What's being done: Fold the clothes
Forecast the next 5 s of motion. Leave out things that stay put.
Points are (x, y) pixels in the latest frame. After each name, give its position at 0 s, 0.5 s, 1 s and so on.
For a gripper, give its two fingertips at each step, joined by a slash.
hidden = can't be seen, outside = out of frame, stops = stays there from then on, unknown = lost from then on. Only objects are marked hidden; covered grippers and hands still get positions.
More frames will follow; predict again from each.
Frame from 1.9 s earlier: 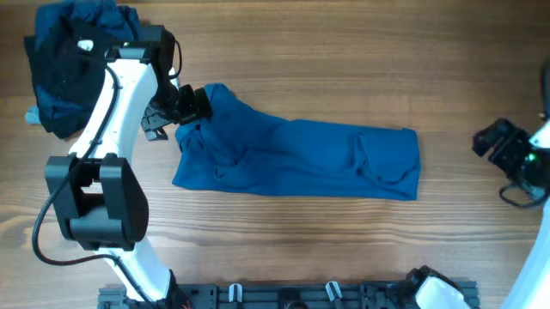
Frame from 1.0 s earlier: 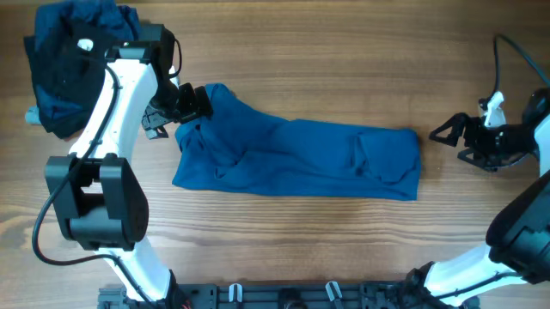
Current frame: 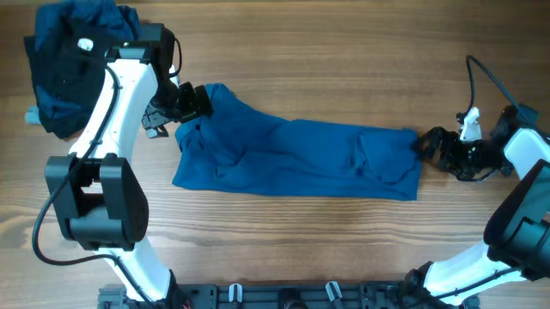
blue polo shirt: (285, 154) (285, 154) (285, 154) (304, 152) (318, 149) (309, 150) (300, 150) stops
robot's right gripper: (412, 147)/(437, 163) (396, 149)/(417, 164) (398, 168)/(403, 172) (409, 145)/(409, 145) (425, 146)/(426, 147) (375, 144)/(376, 144) (337, 147)/(349, 149) (359, 140)/(360, 140) (353, 184)/(353, 184) (349, 118)/(350, 118) (343, 112)/(343, 112)

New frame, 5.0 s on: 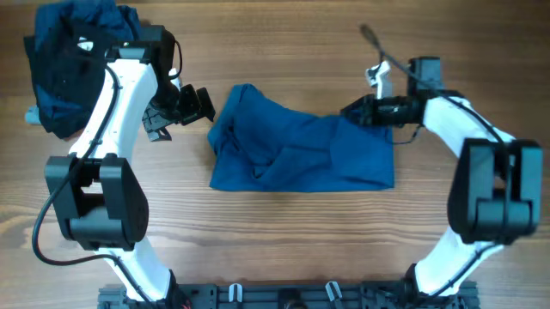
blue polo shirt: (297, 150) (296, 150) (295, 150) (295, 150) (295, 150) (296, 151) (297, 151) (296, 152) (258, 145) (272, 147) (283, 151)
robot's left gripper: (173, 137)/(211, 121) (173, 137)/(211, 120) (173, 137)/(211, 121) (173, 137)/(211, 120) (196, 127)/(230, 117) (205, 128)/(236, 124) (224, 146)/(251, 144) (242, 147)/(243, 147) (191, 138)/(192, 138) (246, 119)/(247, 119) (302, 125)/(307, 126)
robot's right gripper: (343, 112)/(343, 112) (345, 136)/(346, 136) (345, 144)/(346, 144) (343, 168)/(345, 171) (354, 137)/(374, 142) (353, 146)/(374, 151) (353, 146)/(374, 151) (353, 150)/(375, 155) (355, 150)/(380, 156) (364, 151)/(394, 158) (365, 152)/(396, 159)

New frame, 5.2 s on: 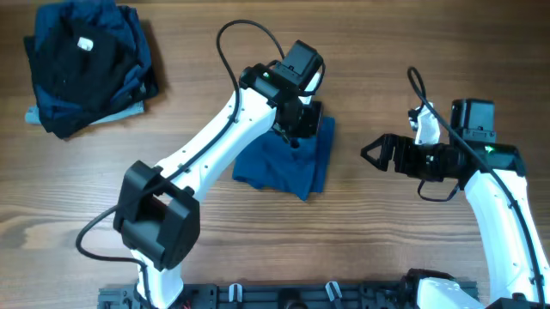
blue polo shirt: (285, 152) (284, 146) (284, 146) (284, 146) (283, 147) (282, 149) (283, 149) (283, 149) (289, 148) (294, 147) (299, 146)
robot's left gripper: (309, 131)/(314, 131) (147, 115)/(188, 91) (147, 117)/(188, 93) stops
robot's right gripper: (365, 153)/(396, 161) (284, 147)/(307, 156) (297, 147)/(320, 161) (301, 146)/(313, 154) (313, 155)/(314, 155) (305, 182)/(310, 186) (326, 105)/(349, 114) (315, 133)/(317, 133) (338, 133)/(353, 137) (322, 151)/(342, 156) (315, 175)/(333, 186)

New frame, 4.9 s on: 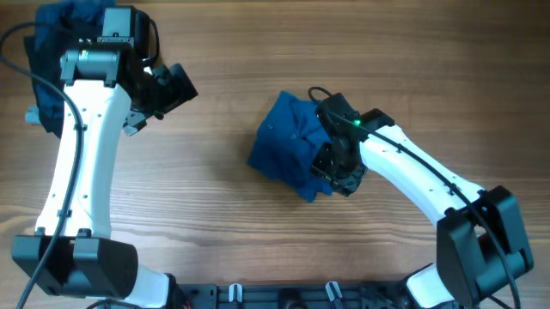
blue polo shirt: (299, 146) (300, 146) (301, 146) (303, 150) (306, 150) stops
robot's left gripper: (147, 120)/(188, 96) (146, 121)/(188, 97) (146, 121)/(188, 97) (146, 121)/(188, 97) (188, 133)/(214, 124) (281, 176)/(281, 176) (254, 183)/(255, 183) (253, 150)/(253, 150) (257, 158)/(257, 158) (245, 156)/(246, 156) (245, 117)/(280, 118)
robot's right gripper: (316, 178)/(334, 190) (324, 171)/(343, 187) (322, 169)/(339, 185) (339, 192)/(339, 192) (338, 138)/(361, 150) (330, 119)/(336, 122) (329, 119)/(336, 122) (325, 107)/(330, 110) (341, 131)/(341, 131) (347, 104)/(381, 126) (347, 114)/(367, 126)

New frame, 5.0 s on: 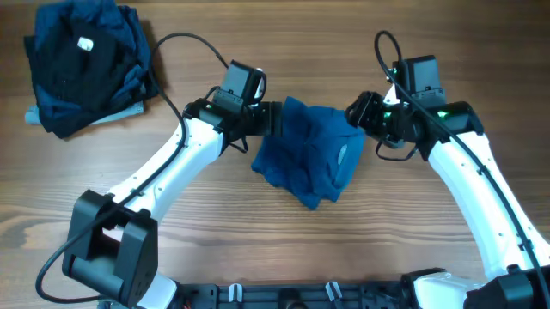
blue polo shirt: (309, 151) (308, 151) (327, 157) (350, 155) (349, 153) (353, 152) (363, 147) (351, 135) (294, 90) (200, 40) (136, 36)
robot's left gripper: (245, 117)/(280, 118) (257, 106)/(259, 106) (245, 120)/(266, 115) (280, 135)/(314, 134) (288, 165)/(318, 160) (309, 169)/(337, 160) (323, 157)/(349, 147) (331, 144)/(335, 143) (272, 81)/(276, 82) (173, 36)/(178, 37) (114, 24)/(121, 24)
robot's right gripper: (347, 114)/(367, 126) (300, 160)/(301, 161) (334, 179)/(340, 183) (347, 130)/(388, 140) (403, 117)/(439, 138) (403, 113)/(440, 134) (403, 109)/(440, 129) (403, 109)/(440, 129) (403, 112)/(439, 132) (402, 114)/(439, 134) (401, 122)/(438, 143)

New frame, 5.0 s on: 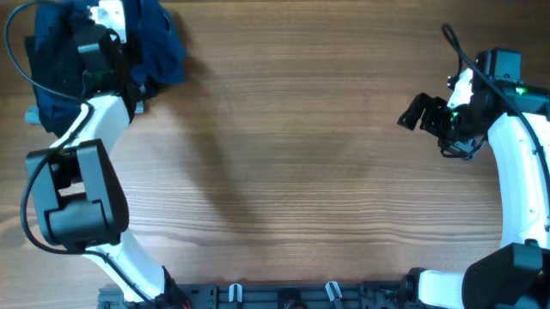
blue polo shirt: (136, 36) (112, 39) (88, 43) (88, 45) (91, 44) (95, 43) (94, 45) (91, 47) stops
robot's left gripper: (114, 24)/(121, 24) (70, 32)/(79, 31) (11, 59)/(57, 46) (16, 17)/(16, 17) (55, 33)/(56, 32) outside (54, 16)/(78, 5) (9, 72)/(74, 54) (110, 185)/(163, 183) stops
robot's right gripper: (401, 122)/(438, 143) (401, 126)/(438, 147) (399, 127)/(436, 148) (398, 126)/(435, 147) (394, 136)/(429, 159) (394, 136)/(429, 158) (394, 133)/(430, 156) (419, 148)/(462, 165) (438, 196)/(488, 210) (442, 177)/(478, 202) (448, 175)/(480, 204)

